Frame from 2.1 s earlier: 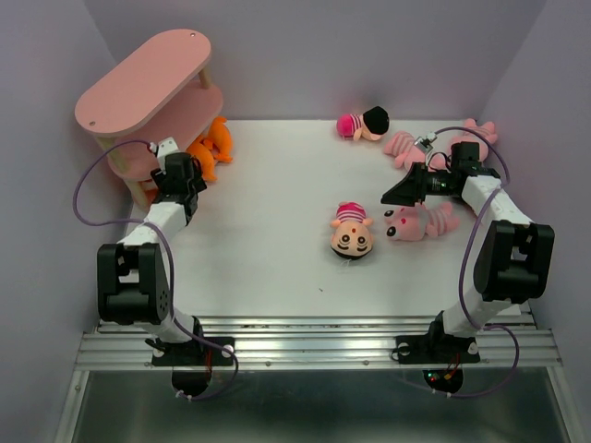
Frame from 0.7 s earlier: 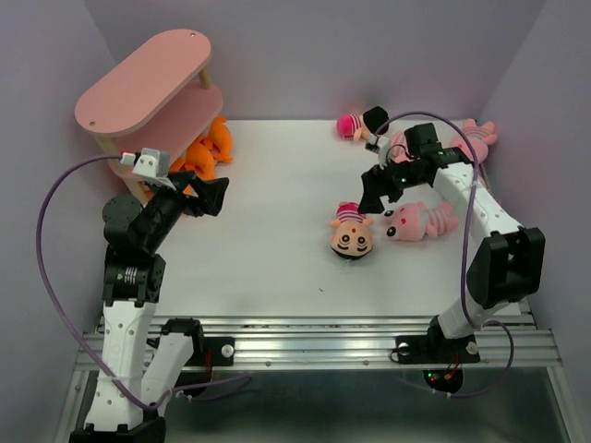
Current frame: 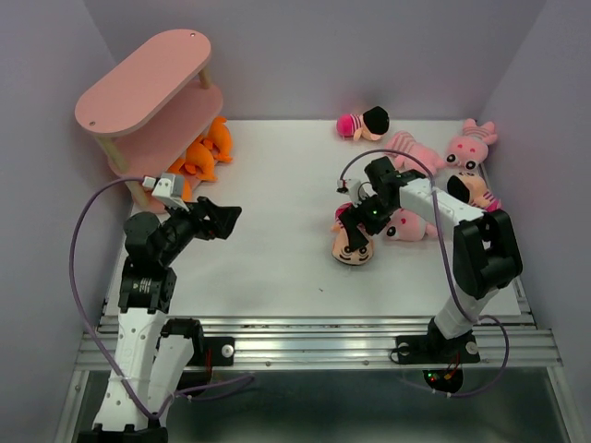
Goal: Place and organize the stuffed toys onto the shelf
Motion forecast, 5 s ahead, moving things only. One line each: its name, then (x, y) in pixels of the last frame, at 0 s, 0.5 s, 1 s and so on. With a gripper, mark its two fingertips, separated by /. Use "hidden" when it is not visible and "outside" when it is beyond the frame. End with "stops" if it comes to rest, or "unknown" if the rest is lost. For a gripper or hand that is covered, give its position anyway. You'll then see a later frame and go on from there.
black-haired doll in pink stripes: (352, 236) (347, 237) (345, 246) (342, 256) (337, 262) (314, 237) (294, 209) (297, 208) (298, 208) (308, 212) (320, 218)
robot's left gripper: (214, 203)/(240, 207) (254, 230)/(272, 229) (298, 245)/(315, 245) (326, 243)/(339, 243) (331, 244)/(331, 244) (301, 212)/(301, 212) (270, 196)/(271, 195) (281, 195)/(282, 195) (286, 196)/(288, 195) (287, 206)/(310, 213) (291, 217)/(309, 232)
robot's right gripper: (351, 249)/(366, 234) (352, 244)/(353, 244) (358, 258)/(358, 257) (352, 270)/(351, 268) (350, 271)/(350, 258) (338, 235)/(349, 215) (317, 207)/(332, 205) (304, 197)/(316, 200) (308, 206)/(308, 206) (322, 204)/(322, 204) (331, 205)/(331, 205)

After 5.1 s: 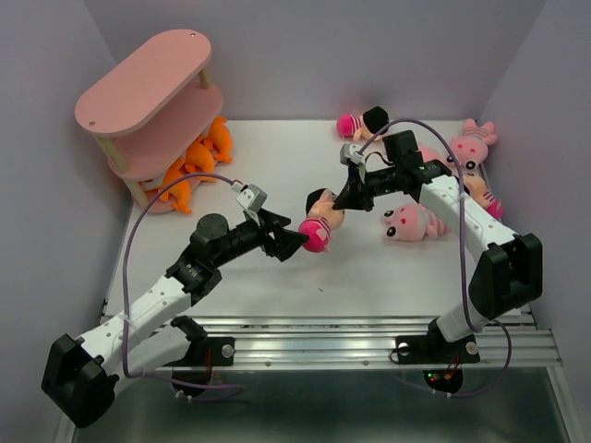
black-haired doll in pink stripes: (322, 220) (321, 219) (323, 217) (320, 213) (313, 207) (288, 170) (253, 119) (237, 107) (221, 95) (211, 90) (204, 90)
robot's left gripper: (291, 220)/(309, 236) (299, 231)/(311, 247) (306, 234)/(313, 242) (301, 221)/(301, 221) (295, 210)/(295, 210) (278, 197)/(278, 197) (264, 143)/(264, 143) (247, 116)/(247, 116) (239, 107)/(239, 107) (227, 103)/(227, 103) (220, 105)/(220, 105)
robot's right gripper: (332, 206)/(332, 206) (331, 203)/(331, 203) (330, 204)/(330, 204) (330, 202)/(330, 202) (327, 201)/(327, 200) (339, 185)/(346, 165) (352, 207)/(360, 193) (360, 212)/(368, 198) (364, 212)/(371, 198) (368, 211)/(374, 196) (371, 209)/(377, 195)

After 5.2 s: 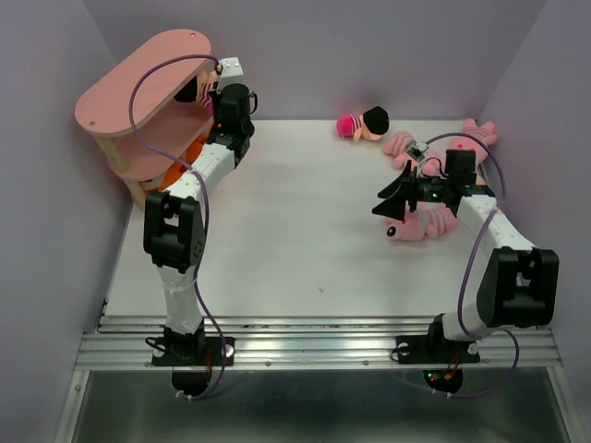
robot's left gripper: (216, 99)/(216, 99) (214, 100)/(214, 100) (210, 98)/(218, 97) (203, 100)/(225, 96) (202, 99)/(231, 94) (212, 91)/(244, 89) (224, 106)/(258, 110) (219, 162)/(251, 166) (213, 185)/(244, 186) (220, 194)/(248, 193) (234, 202)/(260, 204)
robot's right gripper: (372, 209)/(377, 195) (373, 209)/(378, 194) (374, 208)/(379, 194) (375, 208)/(380, 194) (375, 208)/(380, 193) (376, 207)/(383, 191) (383, 195)/(400, 182) (392, 137)/(416, 137) (375, 112)/(398, 116) (374, 125)/(388, 129) (375, 132)/(375, 132)

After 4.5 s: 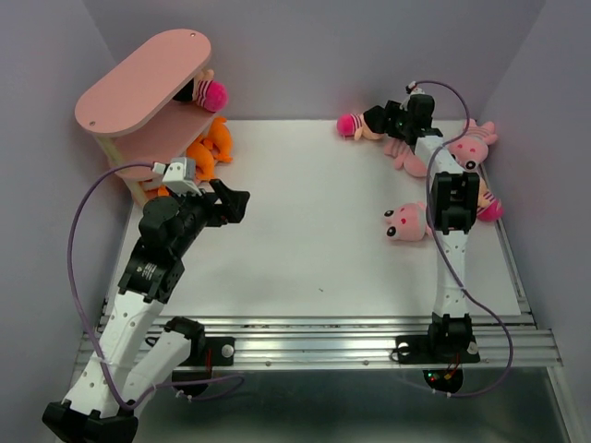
black-haired doll in pink stripes: (364, 124) (359, 125) (352, 154) (350, 190) (350, 207) (350, 212) (349, 215) (347, 220) (345, 221) (344, 221) (340, 220)
robot's left gripper: (219, 193)/(248, 193) (233, 201)/(259, 203) (257, 218)/(277, 220) (277, 235)/(293, 237) (291, 241)/(306, 243) (291, 244)/(306, 245) (293, 245)/(307, 243) (313, 253)/(324, 245) (325, 248)/(333, 239) (328, 240)/(328, 240) (320, 235)/(320, 235)
robot's right gripper: (374, 126)/(389, 129) (375, 130)/(375, 130) (371, 148)/(371, 148) (371, 188)/(371, 188) (371, 200)/(371, 200) (370, 201)/(370, 201) (369, 204)/(369, 204) (366, 210)/(366, 210) (364, 212)/(364, 212) (363, 213)/(363, 213) (362, 217)/(363, 215)

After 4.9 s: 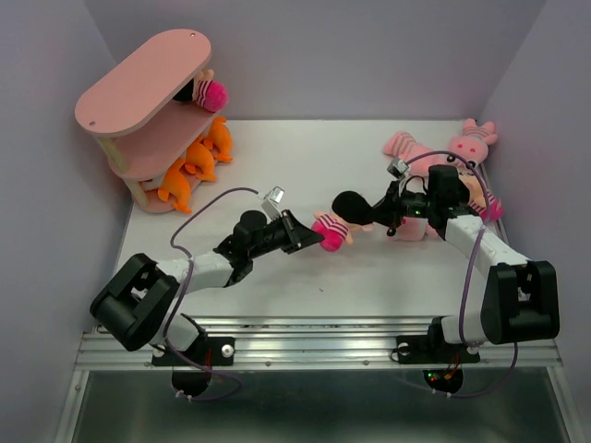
black-haired doll in pink stripes: (343, 220) (330, 221) (315, 221) (313, 230) (317, 232) (320, 233) (324, 233) (327, 231) (329, 231) (327, 235) (326, 239)
robot's left gripper: (322, 236)/(322, 236) (310, 238)/(310, 238) (300, 239)/(300, 239) (298, 247)/(298, 247) (306, 251)/(306, 251) (305, 248)/(305, 248) (311, 250)/(311, 250) (292, 222)/(312, 238) (279, 222)/(295, 247) (303, 235)/(314, 260) (307, 241)/(313, 268)
robot's right gripper: (362, 216)/(363, 214) (359, 223)/(363, 215) (359, 228)/(365, 213) (345, 236)/(352, 220) (339, 228)/(348, 215) (335, 228)/(343, 217) (335, 229)/(337, 223) (338, 223)/(339, 221) (344, 222)/(345, 220) (343, 217)/(343, 214) (335, 225)/(335, 222)

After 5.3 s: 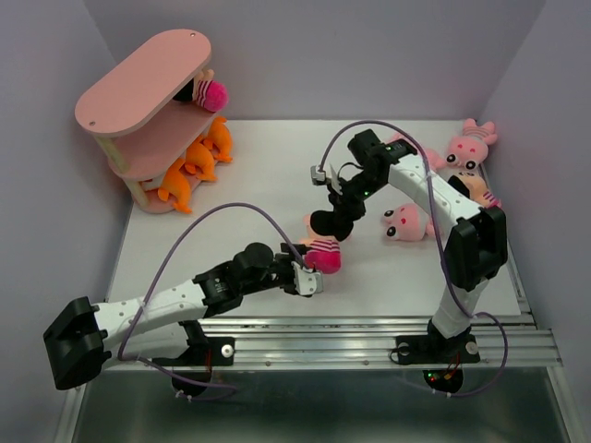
black-haired doll in pink stripes: (326, 240) (327, 239) (326, 237) (318, 234) (292, 209) (250, 167) (209, 128) (193, 121) (182, 114) stops
robot's left gripper: (312, 248)/(315, 273) (319, 250)/(321, 269) (314, 251)/(315, 257) (311, 253)/(311, 253) (291, 240)/(291, 240) (245, 167)/(245, 167) (218, 142)/(218, 142) (202, 135)/(202, 135) (194, 125)/(194, 125) stops
robot's right gripper: (334, 226)/(334, 223) (331, 226)/(331, 223) (332, 228)/(332, 225) (332, 240)/(335, 218) (342, 195)/(355, 172) (339, 233)/(345, 217) (340, 236)/(343, 221) stops

